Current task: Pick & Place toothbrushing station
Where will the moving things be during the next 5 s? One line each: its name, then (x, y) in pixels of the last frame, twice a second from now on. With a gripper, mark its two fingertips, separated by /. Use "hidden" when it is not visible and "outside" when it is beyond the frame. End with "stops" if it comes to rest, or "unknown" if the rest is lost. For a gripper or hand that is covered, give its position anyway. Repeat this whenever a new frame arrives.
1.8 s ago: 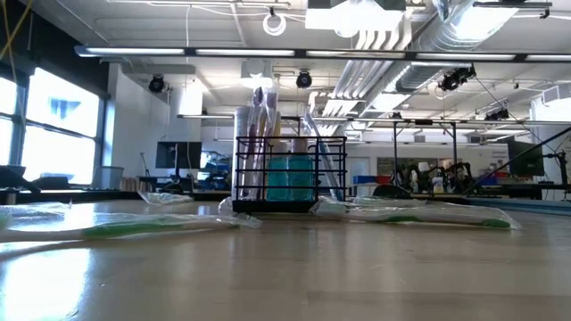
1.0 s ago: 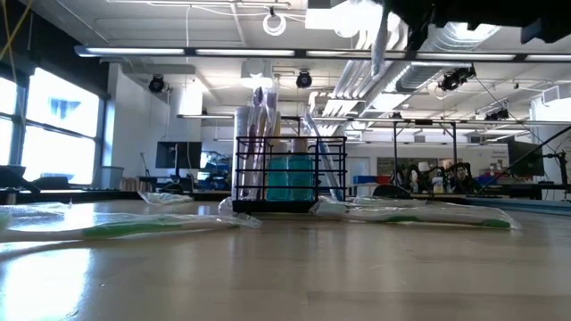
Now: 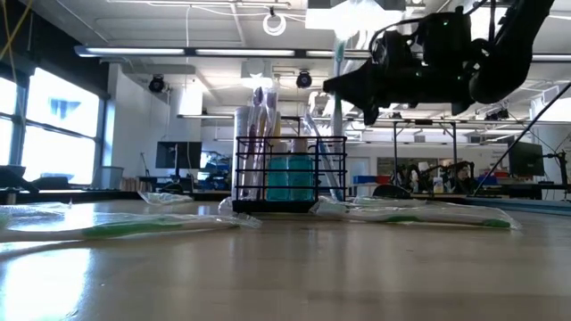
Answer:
wrapped teal toothbrush: (337, 92) (335, 119) (334, 137) (334, 142) stops
robot's right gripper: (322, 85)/(322, 86) (317, 113)/(317, 114) (317, 126)/(317, 128) (317, 124)/(318, 133) (317, 111)/(318, 130) (317, 101)/(316, 119) (325, 88)/(324, 106) (328, 78)/(324, 97) (326, 70)/(322, 89) (315, 11)/(310, 37) (372, 48)/(376, 66)

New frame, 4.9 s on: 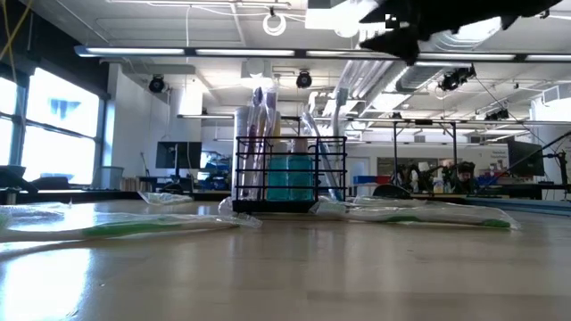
wrapped green and white toothbrush: (415, 214) (415, 214) (415, 214) (415, 214) (407, 214) (391, 213) (391, 212) (393, 213) (410, 215) (433, 209) (441, 203)
robot's right gripper: (358, 26)/(360, 46) (424, 71)/(420, 99) (448, 52)/(435, 88) (439, 158)/(435, 172) (427, 216)/(424, 219) (418, 239)/(422, 239) (425, 242)/(427, 242) (427, 243)/(428, 244) (435, 243)/(436, 243) (452, 216)/(452, 216) (458, 213)/(458, 213)

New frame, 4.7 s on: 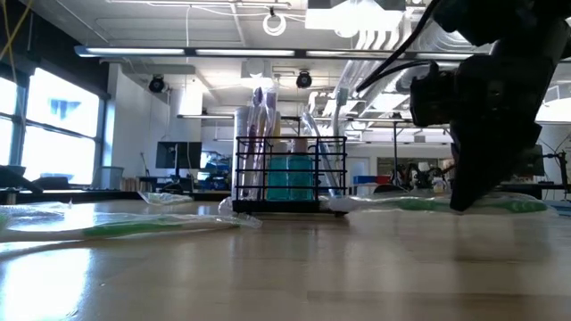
wrapped green and white toothbrush: (439, 204) (442, 202) (436, 171) (417, 105) (408, 77) (406, 6) hidden hidden hidden hidden hidden
robot's right gripper: (455, 214)/(455, 214) (457, 212)/(457, 213) (450, 181)/(450, 182) (427, 114)/(427, 115) (416, 84)/(416, 85) outside outside outside outside outside outside

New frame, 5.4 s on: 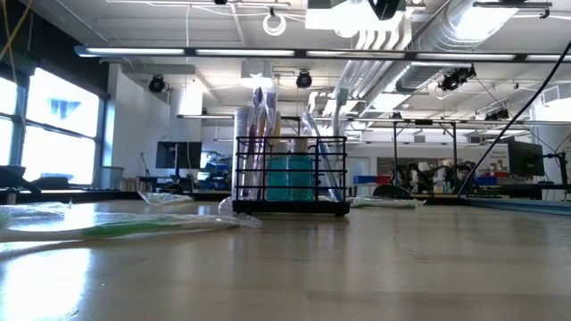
wrapped green and white toothbrush: hidden hidden (364, 3) (357, 4) (351, 4) (302, 7) (261, 24) (245, 60) (254, 96) (256, 122) (255, 136)
robot's left gripper: outside outside outside outside outside outside outside (254, 50)/(254, 50) (263, 70)/(264, 69) (267, 101)/(268, 101) (272, 113)/(273, 112)
robot's right gripper: outside outside outside outside outside outside outside/(335, 7) outside/(336, 9) outside/(342, 13) stops

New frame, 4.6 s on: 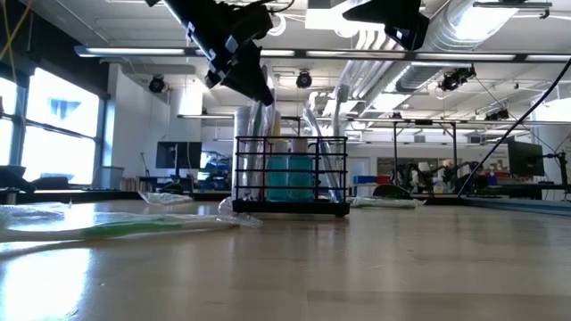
wrapped green and white toothbrush: (256, 127) (254, 138) stops
robot's left gripper: (269, 104)/(269, 103) (270, 115)/(272, 114) (269, 115)/(272, 113) (263, 117)/(271, 111) (254, 91)/(261, 84) (241, 80)/(247, 72) (218, 46)/(223, 33) (117, 10)/outside (12, 35)/outside outside outside
robot's right gripper: outside/(344, 16) outside/(344, 18) outside/(344, 19) outside/(344, 19) outside/(344, 19) outside/(346, 23) outside/(350, 31) outside/(348, 33) outside/(344, 42) stops

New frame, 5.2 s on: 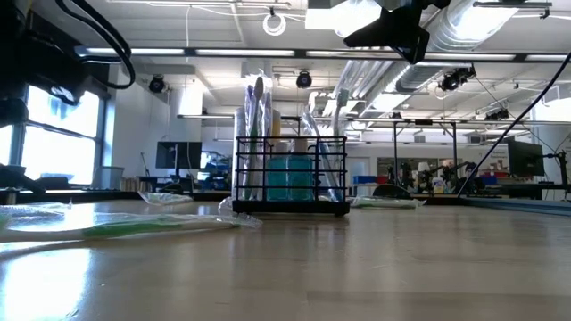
wrapped orange toothbrush: (22, 211) (22, 211) (22, 211) (22, 211) (22, 211) (22, 211) (22, 211) (21, 209) (25, 193) (36, 148) (46, 101)
robot's left gripper: outside outside outside outside outside outside outside outside outside outside (71, 72)/(71, 72)
robot's right gripper: outside/(345, 44) outside/(345, 44) outside/(344, 45) outside/(345, 45) outside/(345, 45) outside/(344, 50) (328, 8)/(336, 60) (326, 10)/(335, 61) (325, 12)/(334, 62) outside/(332, 52) outside

